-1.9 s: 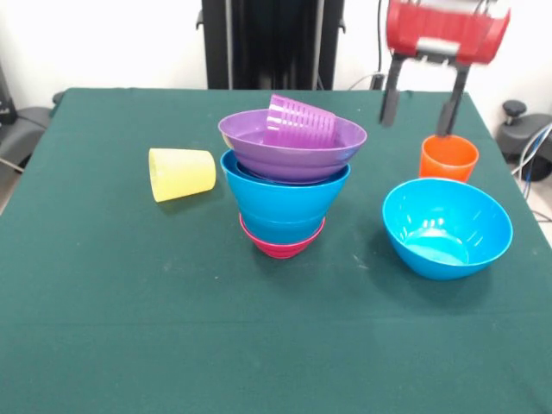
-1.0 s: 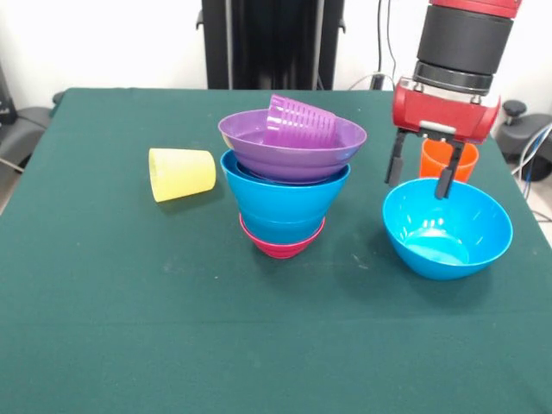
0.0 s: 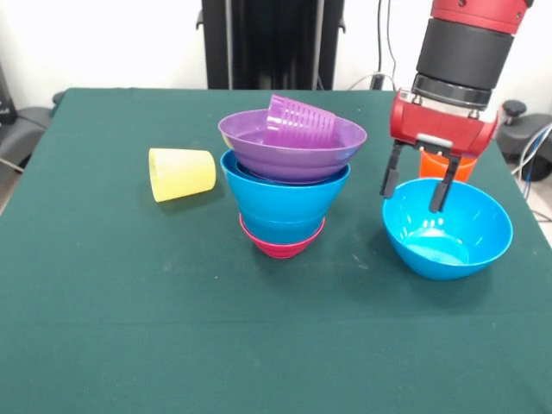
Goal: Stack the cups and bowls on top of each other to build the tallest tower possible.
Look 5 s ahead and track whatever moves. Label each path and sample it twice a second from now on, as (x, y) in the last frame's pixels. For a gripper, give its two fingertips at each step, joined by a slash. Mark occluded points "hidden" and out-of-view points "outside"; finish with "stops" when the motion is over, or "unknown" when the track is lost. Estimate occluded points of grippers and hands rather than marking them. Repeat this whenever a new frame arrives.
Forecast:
round blue bowl: (447, 229) (447, 229) (447, 229) (447, 229) (447, 229) (447, 229) (447, 229) (457, 224) (473, 217) (467, 220) (453, 220)
red robot gripper: (386, 197)/(436, 210) (405, 212)/(455, 225) (435, 224)/(486, 237) (429, 228)/(479, 241) (432, 228)/(482, 241) (465, 228)/(514, 240) (489, 230)/(536, 243) (489, 246)/(534, 257) (485, 261)/(530, 273) (478, 262)/(525, 275) (471, 256)/(514, 270)

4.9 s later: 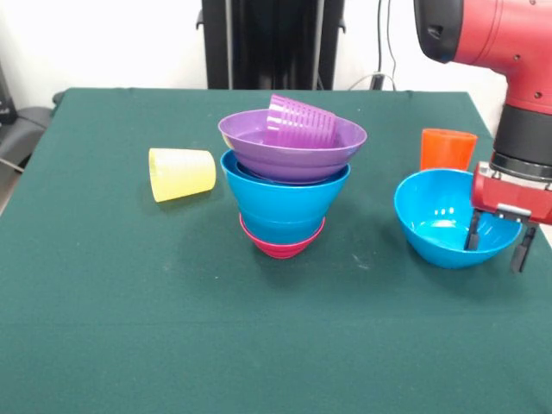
round blue bowl: (457, 218) (439, 225) (427, 229) (425, 226) (441, 177) (461, 98) (448, 41) (406, 4) (338, 3) (305, 5) (283, 24)
red robot gripper: (469, 256)/(517, 272) (477, 253)/(505, 262) (482, 249)/(499, 254) (480, 241)/(497, 245) (494, 179)/(510, 185) (516, 87)/(534, 91) outside outside outside outside outside

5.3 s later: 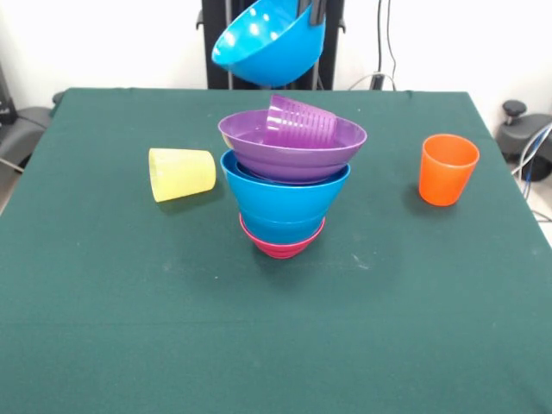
round blue bowl: (271, 38) (263, 55) (265, 63) (265, 48) (263, 17) (266, 4) (266, 11) (260, 28) (239, 45) (232, 46) (240, 35)
red robot gripper: (301, 21)/(316, 24) (297, 48)/(310, 53) (298, 60)/(312, 64) (298, 38)/(311, 42) (295, 7)/(309, 10) outside outside (299, 9)/(315, 13) (273, 27)/(290, 30) (268, 26)/(285, 29) (281, 10)/(298, 13)

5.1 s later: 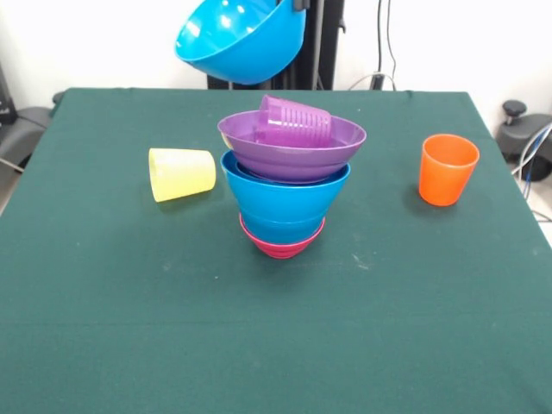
round blue bowl: (242, 32) (249, 29) (248, 36) (255, 55) (262, 67) (264, 67) (263, 66) (264, 66) (262, 65) (259, 64) (255, 68)
red robot gripper: (284, 6)/(301, 9) (292, 2)/(309, 5) (291, 11)/(309, 15) (305, 42)/(322, 46) (315, 61)/(332, 65) (317, 60)/(333, 63) (316, 58)/(332, 61) (316, 57)/(334, 61) (312, 56)/(329, 60) (308, 57)/(325, 61) (305, 61)/(326, 65)

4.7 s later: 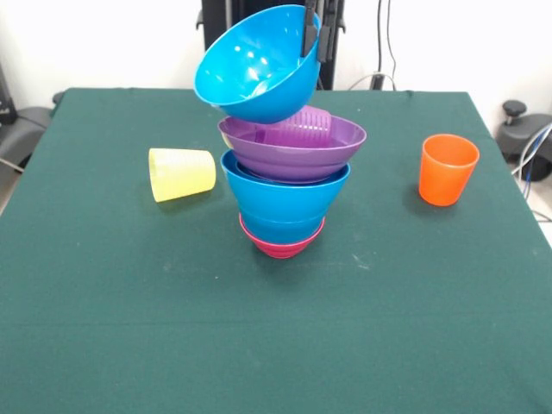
round blue bowl: (259, 65) (253, 71) (240, 80) (240, 80) (239, 81) (233, 82) (242, 90) (254, 88) (224, 61) (221, 76) (2, 207)
ribbed purple cup: (293, 126) (292, 126) (290, 125) (290, 125) (290, 125) (289, 125) (287, 125) hidden (367, 122) (343, 115) (342, 115)
purple bowl: (292, 146) (291, 146) (289, 145) (289, 145) (289, 145) (288, 144) (298, 134) (327, 120) (358, 122) stops
deep blue bowl: (285, 195) (285, 195) (285, 195) (285, 195) (285, 195) (285, 195) (292, 182) (313, 163) (338, 162) stops
small pink bowl: (282, 231) (282, 231) (282, 231) (282, 231) (282, 231) (282, 231) (285, 224) (296, 210) (312, 202) stops
yellow cup: (181, 173) (181, 173) (181, 173) (181, 173) (181, 173) (181, 173) (179, 183) (176, 207) (175, 233) (179, 260) (198, 304)
red robot gripper: (307, 57)/(324, 61) (304, 63)/(327, 68) (290, 66)/(341, 72) (290, 66)/(341, 72) (289, 63)/(340, 68) (290, 38)/(343, 42) (291, 6)/(347, 9) outside outside outside outside

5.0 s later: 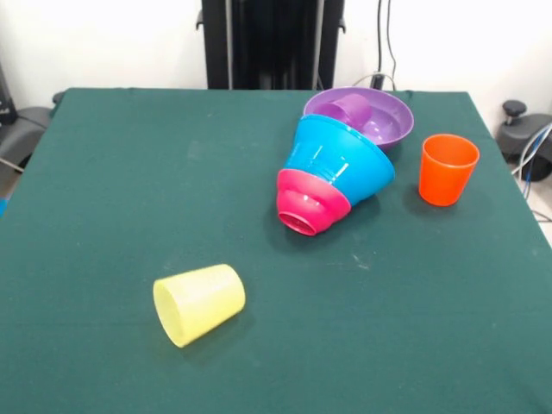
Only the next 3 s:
yellow cup: (198, 304) (201, 307) (189, 288) (179, 267) (181, 271) (188, 286) (191, 293)
red robot gripper: outside (148, 44)/(201, 52) (161, 110)/(209, 116) (171, 114)/(216, 118) (160, 50)/(208, 56) (236, 46)/(283, 51) (285, 60)/(331, 63)

